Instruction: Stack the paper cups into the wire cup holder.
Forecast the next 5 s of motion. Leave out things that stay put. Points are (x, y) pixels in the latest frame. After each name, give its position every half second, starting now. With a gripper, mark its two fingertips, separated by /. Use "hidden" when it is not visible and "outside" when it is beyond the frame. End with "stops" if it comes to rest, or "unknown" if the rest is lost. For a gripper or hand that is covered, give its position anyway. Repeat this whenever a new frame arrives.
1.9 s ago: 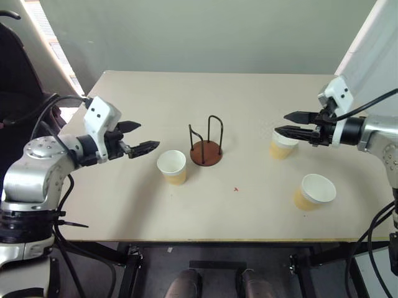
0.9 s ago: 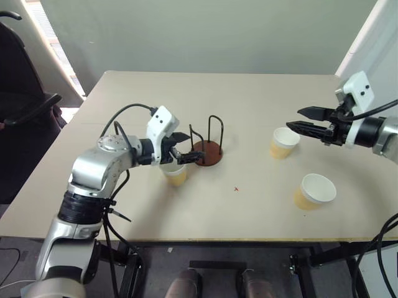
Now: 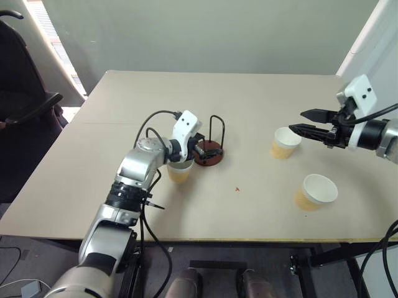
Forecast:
wire cup holder with wooden base: (208, 144) (207, 143) (211, 147) (235, 170) (245, 177) stops
yellow and white paper cup: (285, 143) (285, 143) (285, 143) (287, 143) (288, 143) (289, 143) (287, 143) (286, 143) (279, 138) (268, 129) (255, 134)
yellow and white paper cup: (178, 166) (175, 168) (174, 170) (176, 170) (178, 170) (178, 170) (175, 170) (174, 171) stops
left gripper: (205, 137)/(223, 151) (213, 139)/(216, 142) (216, 143)/(218, 145) (236, 166)/(238, 169) (249, 174)/(251, 178) (241, 168)/(241, 188) (221, 150)/(223, 177) (198, 128)/(205, 154) (194, 125)/(202, 151) (196, 128)/(202, 156) (198, 131)/(203, 159)
right gripper: (300, 114)/(289, 126) (300, 115)/(289, 128) (304, 119)/(293, 132) (320, 132)/(310, 148) (319, 136)/(309, 152) (311, 138)/(302, 155) (293, 126)/(285, 144) (288, 128)/(282, 152) (281, 131)/(277, 151) (273, 129)/(268, 144) (260, 139)/(256, 150)

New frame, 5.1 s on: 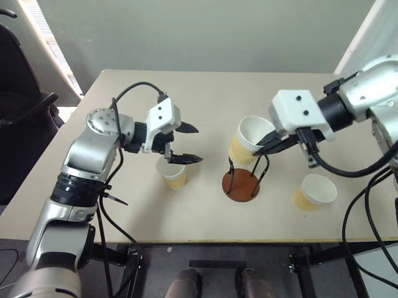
yellow and white paper cup: (251, 139) (254, 156) (245, 171) (245, 171) (245, 171) (245, 171) (245, 171) (247, 171) (247, 171) (249, 173) (251, 174)
yellow and white paper cup: (172, 172) (172, 172) (172, 172) (171, 171) (170, 171) (170, 171) (177, 164) (205, 129) (245, 128) (248, 143) (252, 159)
left gripper: (199, 132)/(203, 160) (199, 131)/(203, 160) (186, 129)/(191, 159) (179, 147)/(180, 176) (172, 165)/(169, 192) (178, 174)/(180, 183) (180, 173)/(182, 176) (202, 133)/(208, 146) (241, 130)/(247, 144) (253, 134)/(252, 153) (266, 138)/(256, 163)
right gripper: (256, 145)/(252, 155) (257, 157)/(259, 168) (248, 130)/(249, 151) (249, 126)/(249, 147) (250, 122)/(249, 142) (250, 125)/(250, 145) (267, 128)/(265, 145) (310, 141)/(305, 159) (306, 145)/(301, 163) (314, 145)/(308, 163) (322, 145)/(314, 163)

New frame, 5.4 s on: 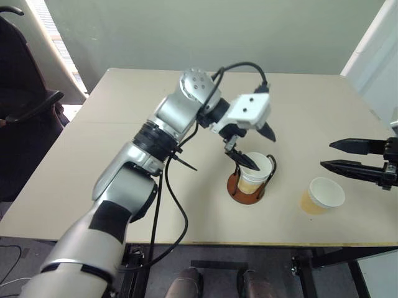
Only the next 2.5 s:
yellow and white paper cup: (322, 196) (322, 196) (322, 196) (320, 193) (282, 138) (264, 144)
left gripper: (275, 142)/(260, 170) (210, 119)/(207, 147) (201, 124)/(200, 153) (201, 124)/(200, 153) (206, 128)/(203, 158) (208, 130)/(205, 159)
right gripper: (329, 145)/(320, 163) (325, 178)/(312, 209) (318, 189)/(310, 219) (316, 197)/(308, 205) (286, 145)/(277, 157) (269, 150)/(263, 162)

